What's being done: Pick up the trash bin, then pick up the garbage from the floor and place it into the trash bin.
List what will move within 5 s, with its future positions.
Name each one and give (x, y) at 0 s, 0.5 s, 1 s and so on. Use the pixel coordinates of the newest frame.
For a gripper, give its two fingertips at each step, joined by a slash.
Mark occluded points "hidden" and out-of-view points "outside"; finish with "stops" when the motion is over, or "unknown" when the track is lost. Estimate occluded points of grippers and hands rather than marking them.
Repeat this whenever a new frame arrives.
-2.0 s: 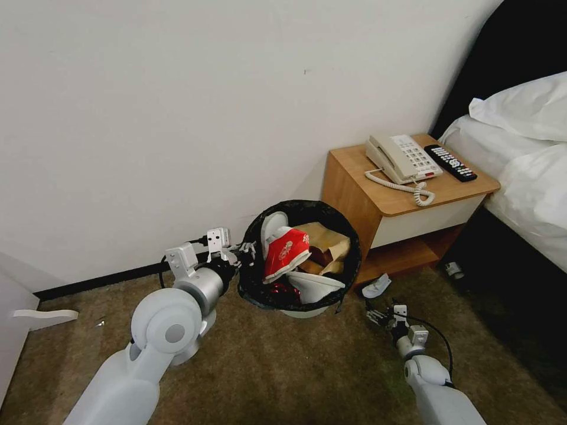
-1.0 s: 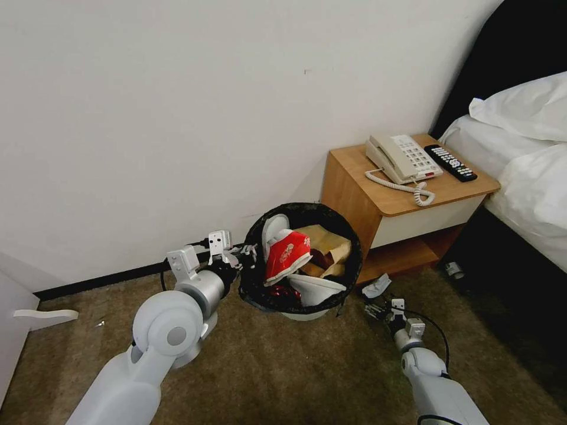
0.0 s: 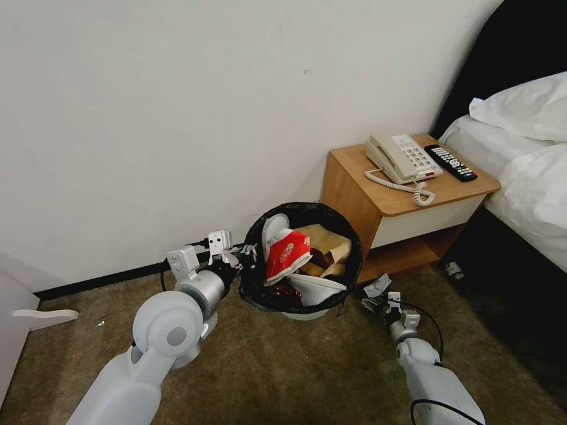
light blue face mask: (377, 286) (378, 285) (379, 286) (388, 287) (405, 287) (422, 287) (422, 285) (381, 294) (370, 288) (373, 253) (377, 223)
robot's right gripper: (390, 289)/(364, 289) (387, 289)/(366, 289) (380, 288)/(373, 288) (376, 287)/(376, 287) (377, 286)/(377, 286) (404, 289)/(404, 289) (430, 282)/(430, 282) (384, 302)/(384, 302) (374, 283)/(374, 283) (382, 255)/(382, 255) (386, 225)/(385, 225)

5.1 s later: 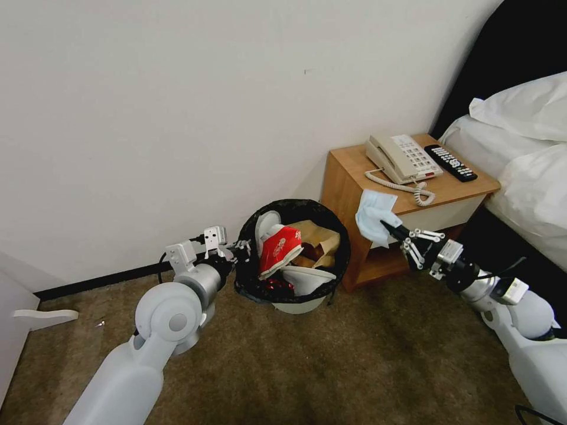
trash bin with black liner: (293, 256) (296, 259) (299, 263) (302, 263) (300, 262) (299, 260) (300, 260) stops
light blue face mask: (377, 218) (368, 214) (359, 210) (342, 215) (320, 228) (320, 235) (327, 228) (334, 222) (344, 246) (349, 253) (347, 252)
robot's left gripper: (250, 238)/(251, 238) (253, 240)/(254, 239) (258, 244)/(259, 244) (261, 244)/(262, 244) (260, 243)/(261, 242) (258, 242)/(260, 241) (259, 241)/(261, 241) stops
robot's right gripper: (387, 222)/(386, 223) (384, 206)/(384, 206) (371, 212)/(371, 212) (349, 218)/(349, 218) (332, 231)/(332, 231) (332, 238)/(331, 238) (338, 219)/(329, 241) (345, 207)/(326, 252) (337, 213)/(319, 260) (327, 227)/(313, 275) (337, 211)/(320, 261)

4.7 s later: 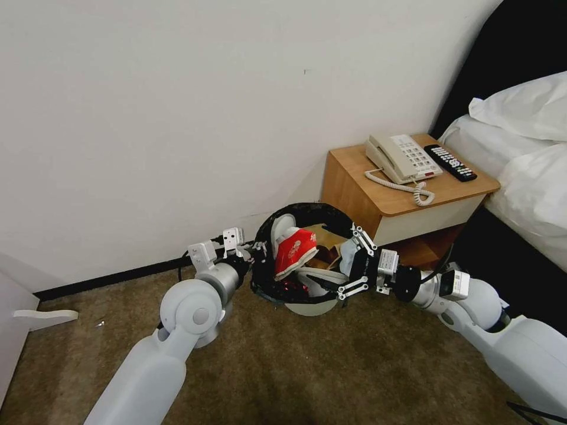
trash bin with black liner: (307, 259) (303, 259) (298, 256) (289, 249) (283, 245) (278, 241) (276, 239) (274, 238) (271, 235) stops
light blue face mask: (350, 253) (345, 252) (339, 248) (329, 239) (324, 233) (320, 229) (318, 228) (316, 228) (313, 222) (310, 219) (310, 219)
robot's left gripper: (265, 240)/(266, 240) (262, 241)/(263, 241) (255, 238)/(257, 237) (244, 234)/(246, 234) (238, 231)/(239, 231) (235, 229)/(236, 228) (233, 228)/(234, 227) (230, 226)/(232, 226) (226, 223)/(227, 222) stops
robot's right gripper: (328, 226)/(313, 274) (345, 201)/(326, 253) (377, 174)/(351, 226) (390, 171)/(361, 217) (386, 228)/(363, 265) (405, 269)/(380, 294) (428, 289)/(398, 303) (472, 283)/(434, 289) (495, 281)/(453, 282) (499, 279)/(455, 278) (498, 278)/(454, 276)

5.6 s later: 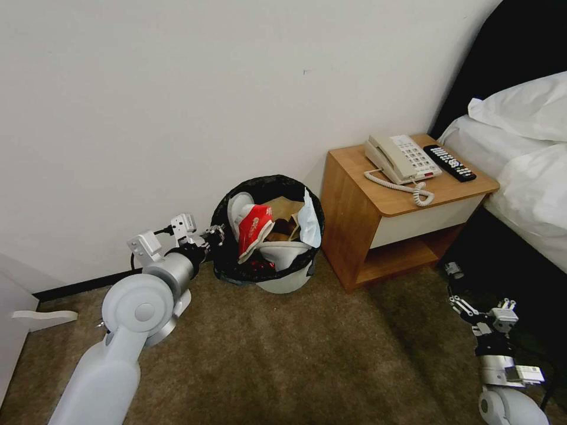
trash bin with black liner: (268, 234) (268, 234) (268, 234) (268, 235) (267, 241) (262, 246) (257, 248) stops
light blue face mask: (309, 220) (309, 220) (309, 220) (309, 223) (309, 231) (305, 237) (301, 238) stops
small grey-white cup-like litter: (454, 270) (455, 273) (457, 277) (458, 278) (458, 278) (458, 278) (459, 279) (461, 284) (462, 287) (466, 293) (471, 302)
robot's left gripper: (224, 223)/(225, 222) (225, 223)/(226, 222) (224, 223)/(226, 222) (224, 223)/(225, 223) (222, 229)/(224, 228) (214, 233)/(216, 233) (211, 239)/(212, 239) stops
robot's right gripper: (497, 279)/(454, 276) (494, 276)/(451, 274) (487, 276)/(446, 274) (487, 274)/(445, 272) (491, 276)/(449, 274) (494, 276)/(451, 274) (493, 277)/(451, 273) (494, 278)/(452, 274) (491, 276)/(449, 273) (486, 273)/(444, 270) (485, 274)/(443, 271)

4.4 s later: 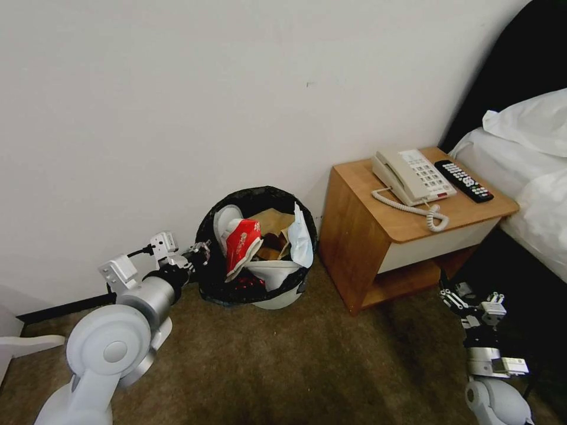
small grey-white cup-like litter: (465, 291) (471, 302) stops
robot's right gripper: (486, 273)/(445, 270) (485, 274)/(443, 271) (484, 277)/(443, 274) (491, 291)/(451, 287) (518, 307)/(474, 300) (528, 322)/(484, 315) (526, 326)/(484, 322) (519, 332)/(479, 327) (505, 336)/(469, 330) (514, 340)/(477, 331) (515, 333)/(478, 325)

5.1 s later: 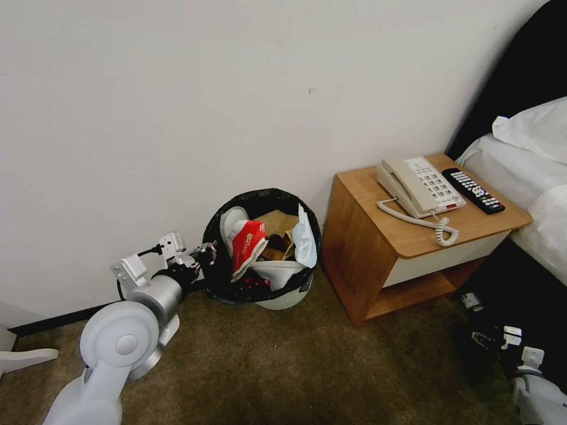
robot's right gripper: (513, 333)/(476, 324) (512, 335)/(475, 327) (519, 331)/(481, 323) (511, 325)/(475, 317) (513, 328)/(476, 320) (510, 326)/(474, 318) (510, 329)/(473, 321) (509, 327)/(472, 320) (503, 329)/(474, 324) (493, 326)/(477, 323) (492, 324)/(475, 322)

